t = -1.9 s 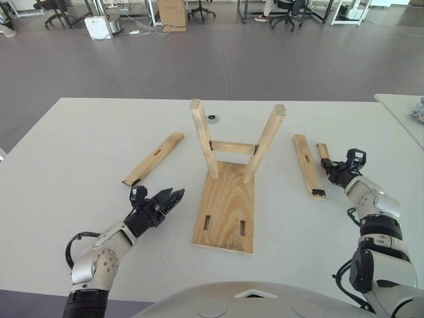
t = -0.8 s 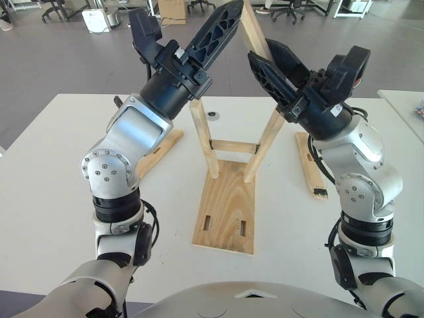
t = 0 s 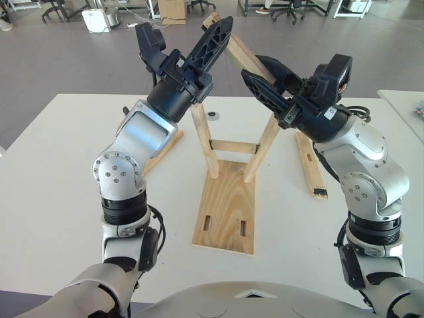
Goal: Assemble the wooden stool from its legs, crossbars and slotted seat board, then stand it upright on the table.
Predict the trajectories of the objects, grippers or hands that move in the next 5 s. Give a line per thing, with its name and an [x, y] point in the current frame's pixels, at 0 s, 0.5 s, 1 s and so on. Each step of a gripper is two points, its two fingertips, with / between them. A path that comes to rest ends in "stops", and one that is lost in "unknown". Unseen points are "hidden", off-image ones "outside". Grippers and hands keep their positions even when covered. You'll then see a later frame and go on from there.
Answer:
short wooden crossbar: [242, 54] [223, 54] [174, 72] [144, 113] [149, 131] [150, 133] [148, 135] [145, 137] [142, 139] [139, 146] [140, 148]
slotted wooden leg: [154, 157] [154, 157] [154, 157] [154, 157] [153, 157] [153, 158] [152, 159] [150, 162] [148, 164] [143, 169] [144, 171]
left gripper: [222, 19]/[233, 17] [193, 25]/[201, 23] [151, 49]/[158, 48] [134, 96]/[142, 97] [142, 116]/[150, 117] [145, 118]/[152, 119] [145, 128]/[152, 130] [144, 141]/[152, 143] [143, 154]/[152, 156] [140, 163]/[154, 172] [136, 170]/[151, 179]
right gripper: [242, 70]/[257, 55] [241, 59]/[264, 35] [288, 27]/[324, 13] [340, 4]/[383, 0] [344, 1]/[387, 0] [342, 1]/[387, 0] [340, 2]/[386, 0] [339, 2]/[385, 0] [338, 3]/[384, 0] [338, 2]/[385, 0] [335, 5]/[381, 0]

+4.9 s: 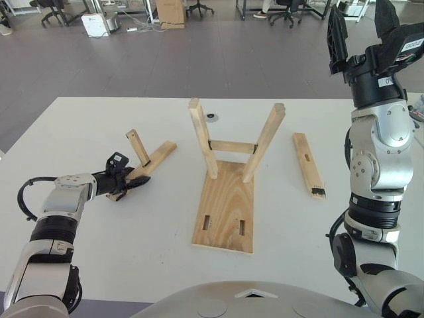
short wooden crossbar: [138, 147] [144, 150] [167, 2] [200, 9] [223, 19] [205, 37] [202, 95] [214, 177] [217, 193] [219, 199] [224, 198]
slotted wooden leg: [142, 170] [150, 174] [181, 33] [228, 50] [266, 65] [263, 73] [266, 116] [270, 180] [265, 194] [267, 200] [271, 200]
left gripper: [135, 169]/[150, 178] [139, 176]/[152, 182] [168, 42]/[183, 47] [205, 65]/[220, 72] [233, 86]/[248, 96] [227, 101]/[239, 114] [202, 149]/[213, 160] [168, 210]/[179, 216] [165, 206]/[177, 214] [165, 208]/[176, 215] [166, 210]/[177, 217]
right gripper: [333, 5]/[380, 0] [341, 7]/[385, 0] [333, 0]/[346, 0] [338, 0]/[321, 0] [336, 2]/[300, 3] [309, 10]/[290, 18] [287, 71]/[281, 69] [270, 167]/[271, 145] [261, 193]/[262, 167] [264, 202]/[265, 175] [271, 202]/[271, 176]

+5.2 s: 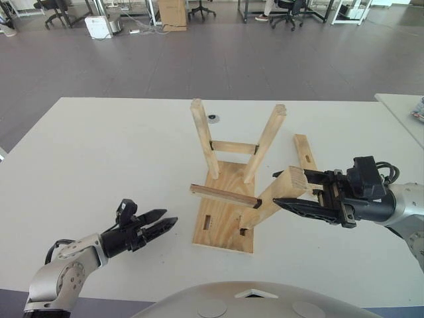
short wooden crossbar: [225, 196] [225, 202] [219, 209] [219, 206] [223, 196] stops
slotted wooden leg: [272, 199] [270, 203] [264, 208] [263, 202] [265, 190] stops
slotted wooden leg: [310, 166] [310, 166] [310, 166] [310, 166] [310, 166] [310, 166] [321, 162] [316, 45] [255, 50] [230, 62] [216, 55]
wooden seat board with two attached legs: [229, 187] [230, 187] [227, 187] [225, 184] [225, 177] stops
left gripper: [167, 211]/[178, 218] [170, 212]/[181, 220] [173, 215]/[184, 224] [176, 212]/[186, 221] [177, 205]/[187, 216] [174, 197]/[185, 208] [174, 196]/[185, 207] [135, 53]/[142, 61] [180, 9]/[190, 10] [183, 0]/[193, 0] [159, 0]/[169, 0]
right gripper: [272, 200]/[272, 175] [270, 205]/[270, 180] [261, 215]/[261, 189] [264, 210]/[265, 186] [273, 210]/[281, 189] [305, 168]/[324, 167] [316, 175]/[331, 173] [307, 76]/[322, 69] [266, 103]/[264, 91] [250, 115]/[246, 102] [251, 103]/[252, 90]

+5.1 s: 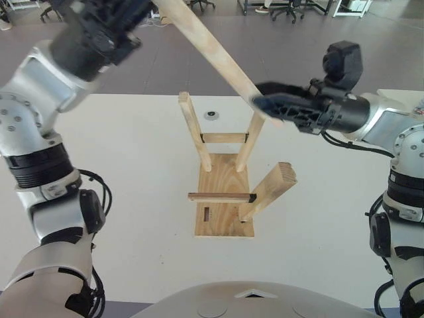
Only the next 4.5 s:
short wooden crossbar: [223, 196] [223, 196] [223, 196] [223, 196] [223, 196] [223, 197] [224, 196] [232, 196] [239, 194] [248, 193]
slotted wooden leg: [267, 191] [267, 191] [267, 191] [267, 191] [267, 191] [268, 191] [269, 193] [277, 195] [282, 192] [294, 187]
slotted wooden leg: [213, 53] [157, 114] [141, 150] [153, 169] [164, 185] [170, 187] [178, 186] [191, 186] [201, 184] [213, 187]
wooden seat board with two attached legs: [225, 177] [225, 177] [225, 177] [225, 177] [225, 177] [226, 177] [228, 177] [236, 178] [239, 176] [244, 174]
left gripper: [154, 0]/[164, 0] [142, 77]/[141, 90] [143, 120]/[139, 139] [153, 140]/[150, 160] [163, 157]/[161, 178] [171, 161]/[168, 183] [185, 163]/[180, 185] [198, 166]/[195, 187] [211, 164]/[209, 184] [224, 166]/[226, 187]
right gripper: [252, 100]/[254, 86] [293, 160]/[303, 158] [305, 179]/[318, 181] [298, 170]/[311, 172] [292, 163]/[304, 164] [290, 161]/[301, 162] [286, 162]/[297, 162] [262, 180]/[275, 178] [247, 178]/[260, 173] [248, 177]/[262, 172]

